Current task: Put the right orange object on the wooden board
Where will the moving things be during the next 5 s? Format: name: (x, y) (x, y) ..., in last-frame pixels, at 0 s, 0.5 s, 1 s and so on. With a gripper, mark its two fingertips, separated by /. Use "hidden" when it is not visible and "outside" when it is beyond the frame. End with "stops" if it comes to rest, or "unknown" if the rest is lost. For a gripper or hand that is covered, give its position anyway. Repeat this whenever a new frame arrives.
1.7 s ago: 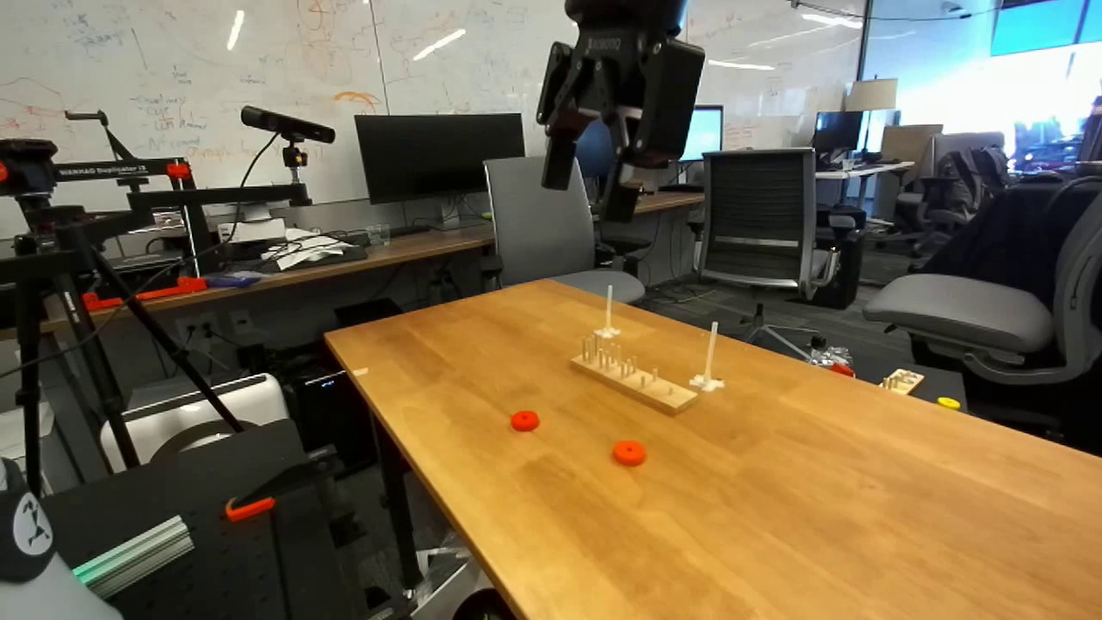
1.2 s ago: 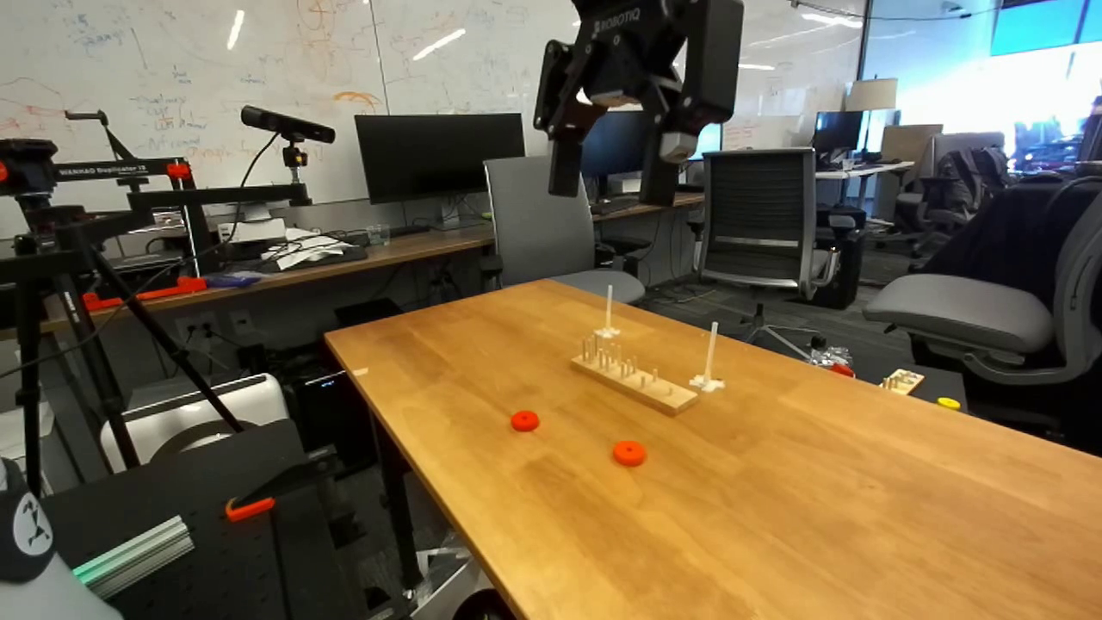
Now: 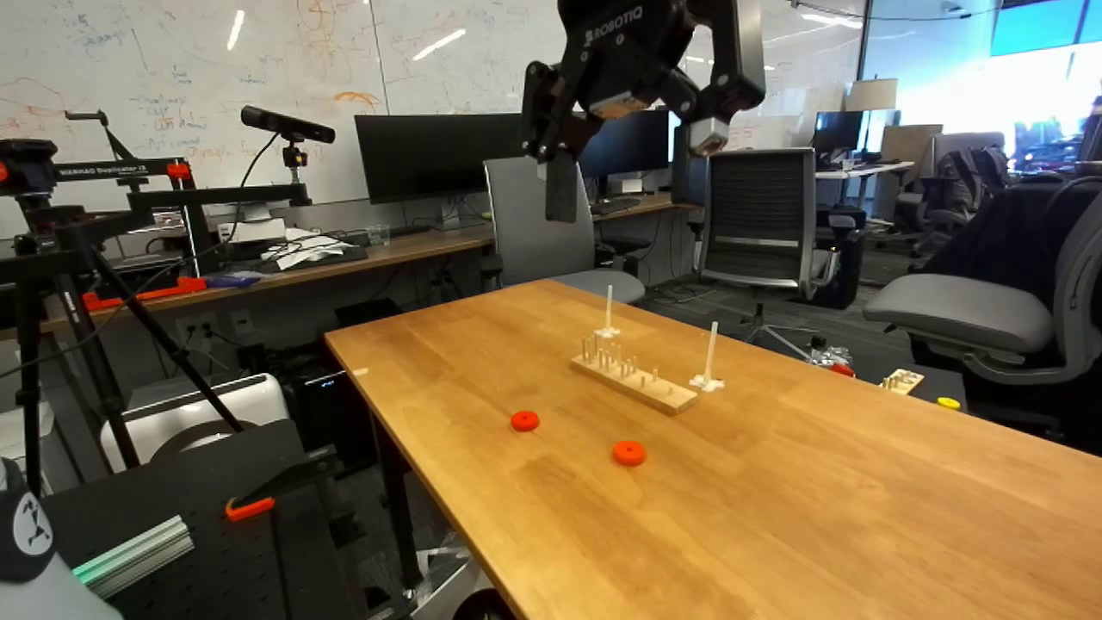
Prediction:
gripper: (687, 206)/(566, 222) (710, 232)/(609, 244) (668, 303)/(593, 303) (665, 321)/(594, 318) (656, 357)/(580, 343) (681, 374)/(601, 363) (666, 403)/(591, 389) (675, 410)/(600, 398) (647, 426)/(582, 409) (640, 443)/(578, 423) (662, 451)/(588, 446)

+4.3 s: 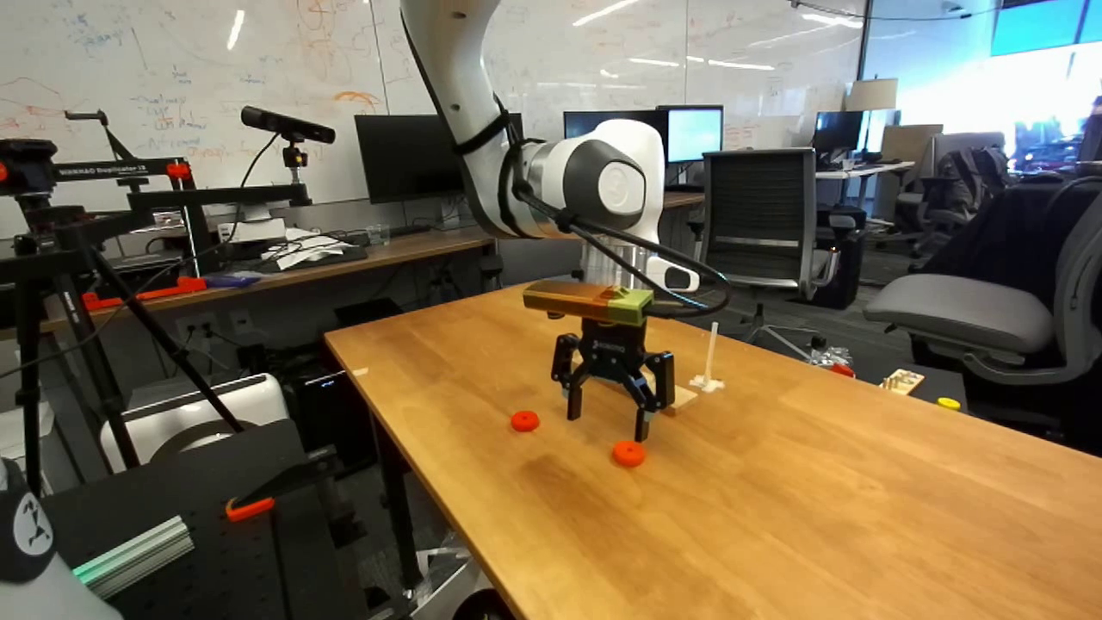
gripper: (638, 437)/(575, 418) (649, 446)/(582, 430) (661, 453)/(587, 449) (657, 446)/(587, 439) (654, 438)/(588, 428) (664, 445)/(599, 435) (663, 451)/(599, 441) (663, 453)/(598, 443) (659, 449)/(595, 440) (648, 432)/(585, 424) (664, 422)/(599, 420)

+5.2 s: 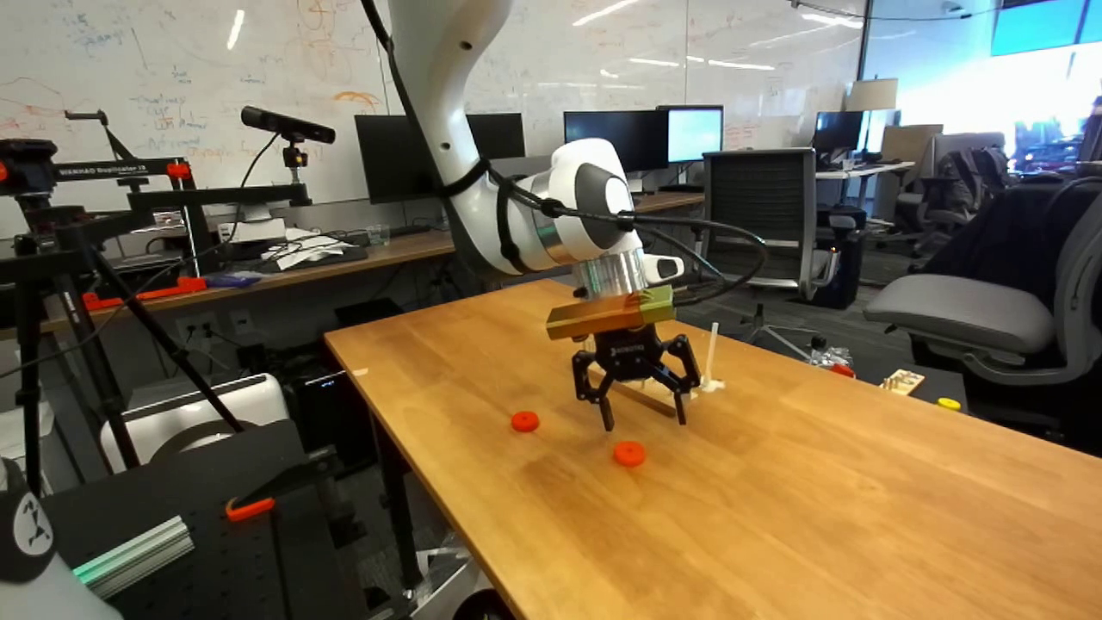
gripper: (678, 420)/(611, 426) (676, 425)/(609, 431) (672, 425)/(606, 431) (662, 431)/(595, 435) (657, 445)/(588, 446) (655, 450)/(586, 451) (663, 456)/(592, 454) (665, 457)/(594, 455) (655, 462)/(583, 459) (645, 461)/(588, 458) (637, 459)/(605, 458)

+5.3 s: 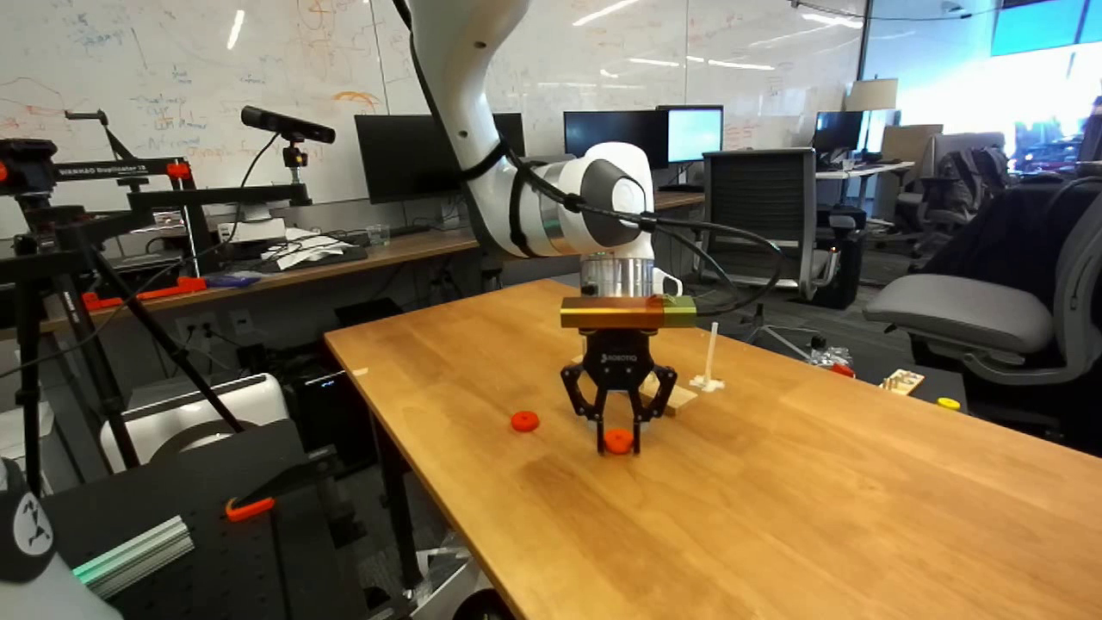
orange ring: (618, 441) (612, 402) (616, 361) (626, 347) (636, 363) (638, 369) (639, 372) (639, 372) (639, 379) (640, 386) (641, 387)
gripper: (634, 449)/(603, 448) (626, 411)/(597, 410) (630, 368)/(603, 366) (641, 354)/(614, 351) (649, 371)/(623, 367) (653, 379)/(628, 375) (652, 379)/(627, 375) (653, 379)/(628, 375) (653, 382)/(628, 377) (651, 395)/(626, 389) (665, 379)/(612, 369)

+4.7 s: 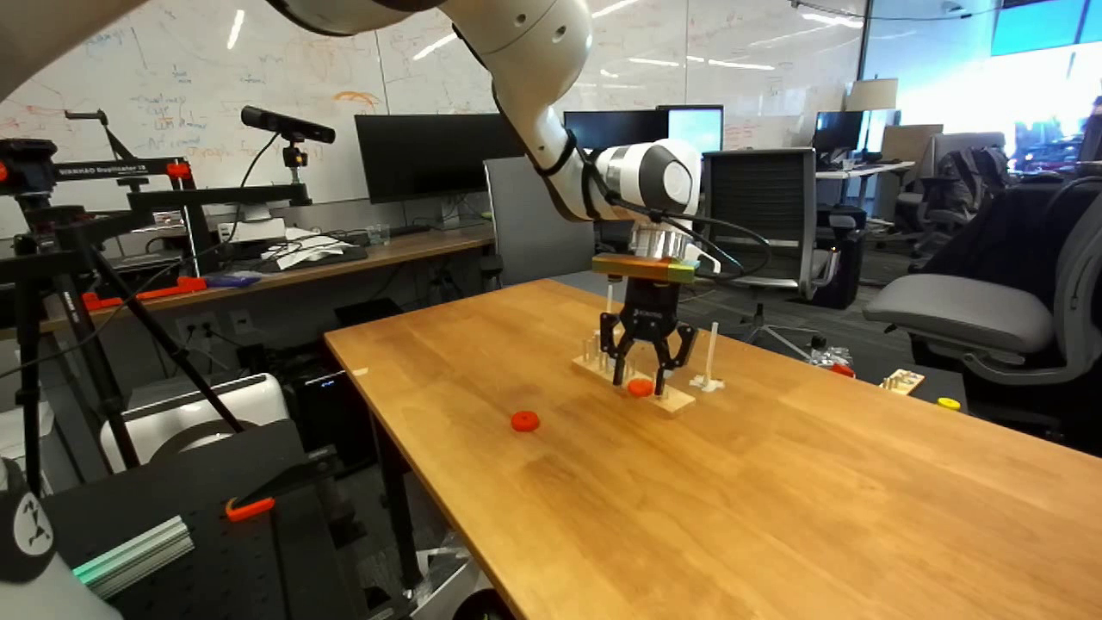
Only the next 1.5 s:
gripper: (658, 393)/(621, 385) (663, 359)/(607, 350) (655, 306)/(600, 305) (645, 291)/(588, 291)

